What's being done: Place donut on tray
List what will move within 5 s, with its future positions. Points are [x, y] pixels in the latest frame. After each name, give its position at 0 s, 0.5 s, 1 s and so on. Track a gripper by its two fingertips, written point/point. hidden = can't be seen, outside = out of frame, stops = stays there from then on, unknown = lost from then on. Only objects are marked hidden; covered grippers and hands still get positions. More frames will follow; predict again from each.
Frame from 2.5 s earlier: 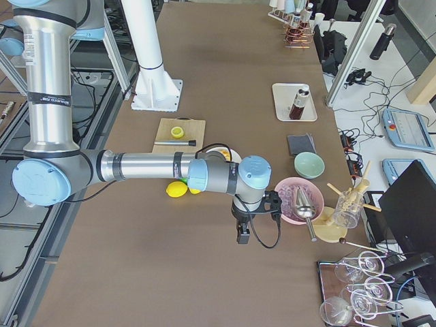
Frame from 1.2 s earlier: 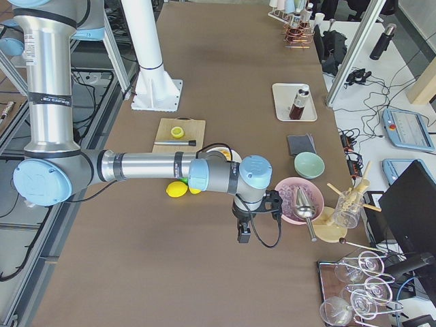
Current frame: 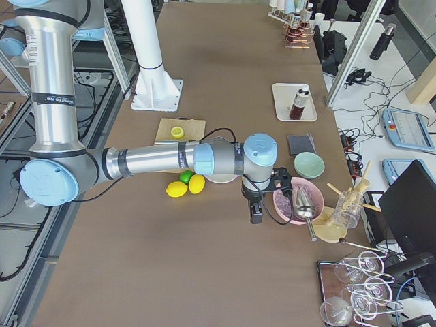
white plate: [221, 165] [221, 165] [221, 165] [221, 165] [222, 165] [223, 165] [229, 156] [237, 143] [246, 130] [256, 86] [252, 65]
golden twisted donut: hidden hidden hidden hidden hidden [223, 161] [229, 153] [238, 140] [247, 128] [257, 84] [252, 63]
robot's left gripper: outside outside outside outside outside outside outside outside outside outside/[254, 2] [253, 4]/[253, 6]
robot's right gripper: [249, 196]/[253, 220] [247, 186]/[251, 208] [245, 177]/[245, 196] [231, 175]/[230, 191] [223, 179]/[222, 191] [221, 180]/[220, 188] [220, 182]/[220, 186] [226, 173]/[226, 174] [242, 146]/[242, 146] [251, 101]/[251, 101] [240, 62]/[240, 63]

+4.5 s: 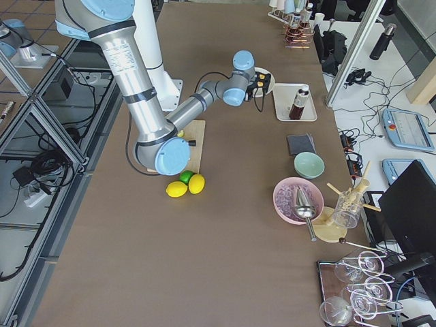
white plate: [258, 82] [251, 63] [245, 44] [241, 31] [242, 31] [242, 31] [242, 30] [242, 29] [243, 29] [246, 31] [250, 34]
golden twisted donut: [258, 80] [251, 61] [245, 43] [241, 30] [242, 30] [243, 30] [243, 29] [243, 28] [243, 29] [247, 32] [251, 35]
robot's left gripper: outside/[254, 2] [253, 5]/[253, 7] [249, 15]/[249, 15] [246, 18]/[246, 18] [242, 18]/[241, 18] [240, 21]/[240, 21] [239, 23]/[238, 23] [239, 25]/[239, 25] [239, 26]/[239, 26] [240, 26]/[240, 26] [243, 29]/[243, 29]
robot's right gripper: [251, 96]/[251, 97] [239, 60]/[238, 61] [231, 47]/[230, 47] [230, 38]/[230, 38] [231, 39]/[231, 40] [232, 38]/[232, 38] [232, 36]/[232, 36] [232, 36]/[231, 36] [231, 36]/[231, 36] [234, 31]/[231, 35] [238, 26]/[230, 37]

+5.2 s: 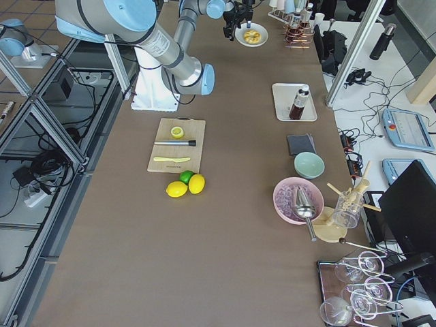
white plate: [251, 35] [270, 52] [288, 68] [292, 80] [294, 90] [295, 96] stops
golden twisted donut: [252, 37] [271, 53] [289, 69] [294, 80] [296, 89] [297, 95] stops
robot's left gripper: [248, 30]/[248, 30] [259, 43]/[260, 43] [272, 66]/[273, 66] [283, 80]/[284, 80] [282, 89]/[283, 89] [275, 88]/[280, 87] [263, 70]/[271, 72] [256, 38]/[260, 43] [255, 9]/[254, 16] outside/[244, 5] outside/[241, 3]
robot's right gripper: [239, 30]/[232, 41] [253, 59]/[248, 71] [266, 94]/[266, 106] [272, 125]/[277, 140] [269, 156]/[276, 173] [263, 174]/[271, 193] [259, 185]/[266, 205] [254, 199]/[259, 220] [249, 210]/[252, 233] [246, 213]/[249, 236] [245, 213]/[248, 236]

